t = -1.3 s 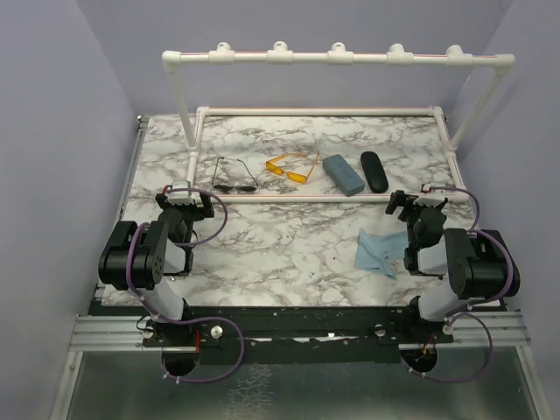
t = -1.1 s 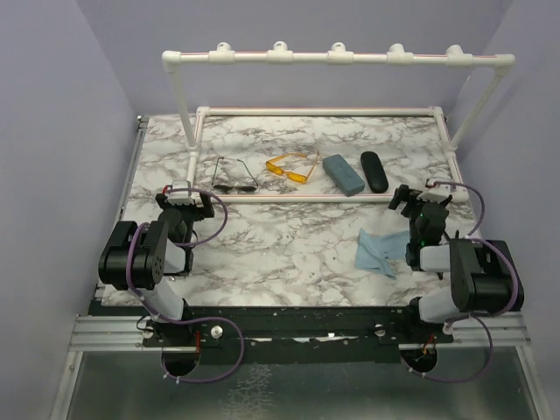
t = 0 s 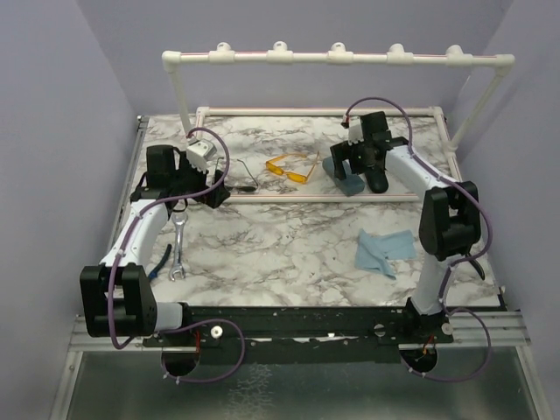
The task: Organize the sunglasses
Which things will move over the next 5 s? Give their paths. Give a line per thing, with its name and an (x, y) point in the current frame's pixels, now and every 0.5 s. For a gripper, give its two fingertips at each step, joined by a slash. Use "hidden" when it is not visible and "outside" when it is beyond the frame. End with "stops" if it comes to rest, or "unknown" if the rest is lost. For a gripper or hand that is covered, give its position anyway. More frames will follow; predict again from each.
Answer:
blue-grey glasses case with green lining: (343, 175) (328, 169) (313, 164) (296, 158) (284, 158) (281, 160) (274, 157) (233, 137) (210, 131) (206, 135) (208, 137)
robot's left gripper: (206, 179)/(229, 193) (208, 189)/(230, 201) (210, 191)/(232, 201) (236, 164)/(255, 177) (257, 153)/(275, 166) (263, 158)/(270, 162) (261, 160)/(268, 165) (212, 132)/(222, 144) (189, 149)/(199, 156) (184, 157)/(195, 162) (183, 156)/(196, 163)
robot's right gripper: (335, 176)/(359, 168) (334, 185)/(355, 177) (336, 184)/(351, 177) (302, 176)/(314, 156) (283, 174)/(294, 151) (284, 176)/(294, 153) (283, 179)/(302, 147) (287, 172)/(307, 147) (249, 165)/(243, 134) (219, 152)/(204, 124) (217, 153)/(192, 125)

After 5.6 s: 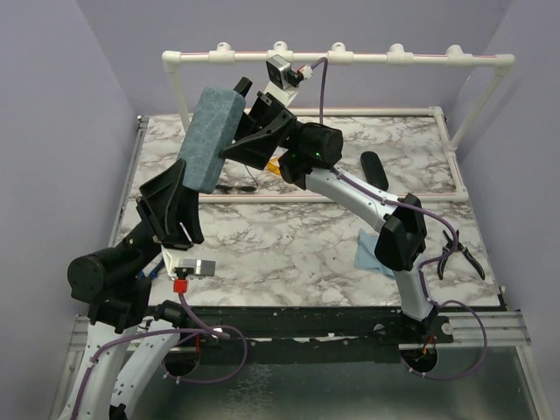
blue-grey glasses case with green lining: (211, 140) (214, 141) (216, 150) (230, 137) (258, 141) (264, 167) (266, 180) (265, 180) (263, 182) stops
robot's left gripper: (188, 160)/(200, 166) (189, 160)/(202, 166) (192, 150)/(215, 168) (200, 149)/(224, 182) (223, 163)/(246, 200) (239, 164)/(258, 197) (248, 171)/(262, 207) (256, 182)/(264, 206) stops
robot's right gripper: (219, 153)/(192, 124) (218, 150)/(196, 128) (219, 158)/(202, 139) (228, 142)/(224, 128) (251, 153)/(258, 130) (259, 180)/(263, 155) (263, 196)/(262, 169) (261, 196)/(259, 169) (261, 199)/(258, 166) (265, 203)/(262, 162) (259, 200)/(257, 160)

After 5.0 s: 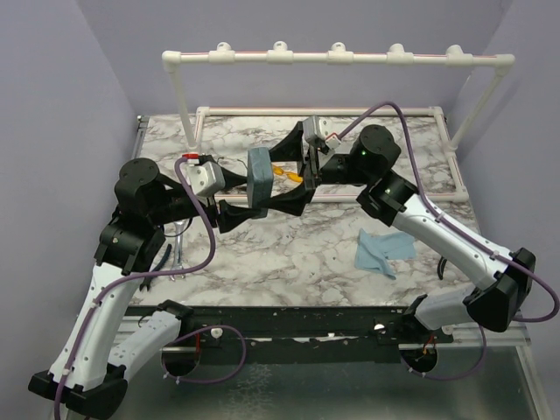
blue-grey glasses case with green lining: (260, 183) (266, 182) (268, 187) (268, 190) (263, 191) (260, 188) (260, 188) (258, 186) (262, 182) (263, 176) (265, 165)
robot's left gripper: (252, 183)/(261, 209) (253, 183)/(261, 209) (254, 187)/(262, 214) (255, 190)/(262, 216) (254, 186)/(264, 217) (256, 186)/(264, 212) (255, 186)/(263, 213) (254, 184)/(262, 211) (255, 182)/(263, 208) (254, 179)/(264, 204) (250, 171)/(262, 195)
robot's right gripper: (259, 200)/(257, 160) (265, 198)/(264, 158) (271, 209)/(263, 167) (268, 205)/(259, 178) (262, 207)/(254, 179) (259, 205)/(252, 177) (261, 210)/(255, 173) (257, 205)/(252, 168) (262, 200)/(259, 165) (267, 195)/(265, 159) (278, 178)/(281, 148)

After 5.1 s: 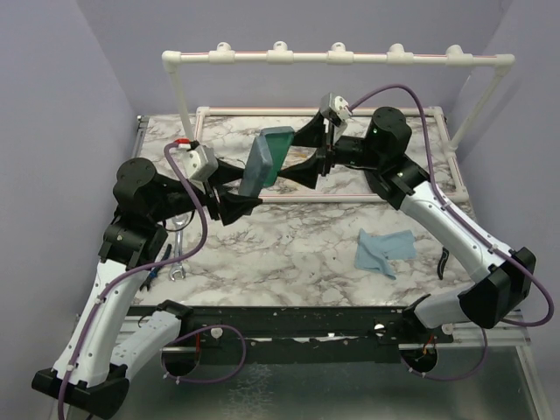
blue-grey glasses case with green lining: (265, 162) (272, 171) (272, 168) (274, 166) (280, 173) (295, 233) (296, 241) stops
robot's left gripper: (251, 173)/(262, 197) (253, 178)/(263, 202) (253, 175)/(264, 199) (252, 179)/(263, 203) (220, 177)/(247, 204) (194, 190)/(227, 199) (189, 189)/(223, 197) (189, 188)/(223, 197) (192, 190)/(225, 199) (211, 212)/(239, 214) (220, 214)/(244, 215)
robot's right gripper: (279, 171)/(283, 142) (289, 193)/(292, 162) (282, 191)/(280, 166) (277, 177)/(277, 173) (299, 160)/(302, 157) (305, 220)/(306, 216) (298, 230)/(297, 226) (291, 232)/(291, 223) (272, 225)/(283, 191) (346, 247)/(359, 246) (358, 256)/(366, 257)

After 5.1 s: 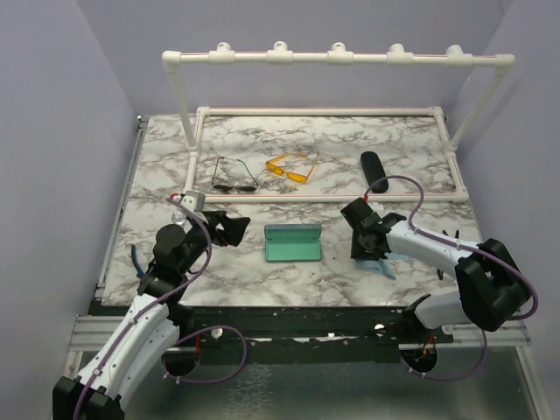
blue-grey glasses case with green lining: (293, 242) (293, 242) (292, 243) (291, 244) (269, 222) stops
light blue cleaning cloth: (373, 255) (373, 255) (368, 254) (363, 253) (340, 249) stops
robot's left gripper: (227, 211)/(249, 217) (260, 209)/(266, 237) (274, 227)/(273, 244) (274, 229)/(274, 233) (251, 208)/(251, 212) (251, 197)/(252, 217) (253, 196)/(254, 217) (254, 198)/(255, 220) (263, 198)/(264, 220) (268, 214)/(271, 236) (268, 213)/(275, 234)
robot's right gripper: (357, 256)/(365, 257) (361, 255)/(365, 255) (361, 254)/(361, 254) (352, 247)/(352, 247) (329, 245)/(329, 245) (327, 245)/(332, 245) (327, 254)/(334, 253) (326, 254)/(335, 252) (327, 252)/(335, 251) (323, 218)/(333, 217) (324, 225)/(333, 223)

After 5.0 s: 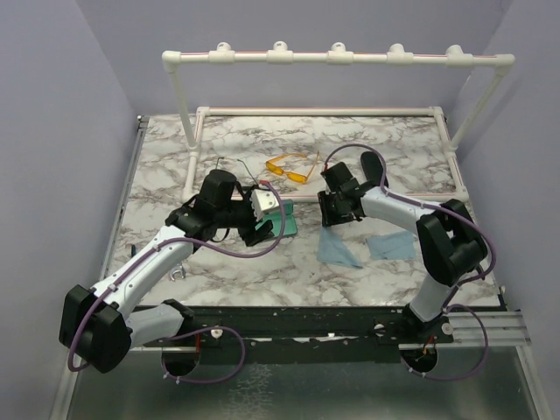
light blue cleaning cloth: (336, 249) (336, 249) (316, 227) (304, 212) (306, 217) (306, 230) (304, 234) (304, 239) (306, 240) (302, 238) (294, 235)
robot's left gripper: (268, 213)/(274, 235) (269, 211)/(276, 232) (269, 214)/(277, 233) (278, 208)/(287, 229) (284, 205)/(291, 230) (293, 201)/(297, 235) (300, 216)/(300, 229) (300, 227)/(300, 233) (300, 225)/(300, 226) (296, 224)/(296, 224) (292, 220)/(292, 220)
robot's right gripper: (324, 224)/(333, 223) (326, 228)/(328, 228) (318, 213)/(318, 213) (307, 209)/(307, 209) (303, 212)/(303, 212) (303, 222)/(303, 222) (302, 226)/(302, 226) (302, 227)/(302, 227) (302, 229)/(302, 229) (300, 227)/(300, 219) (298, 230)/(301, 217)

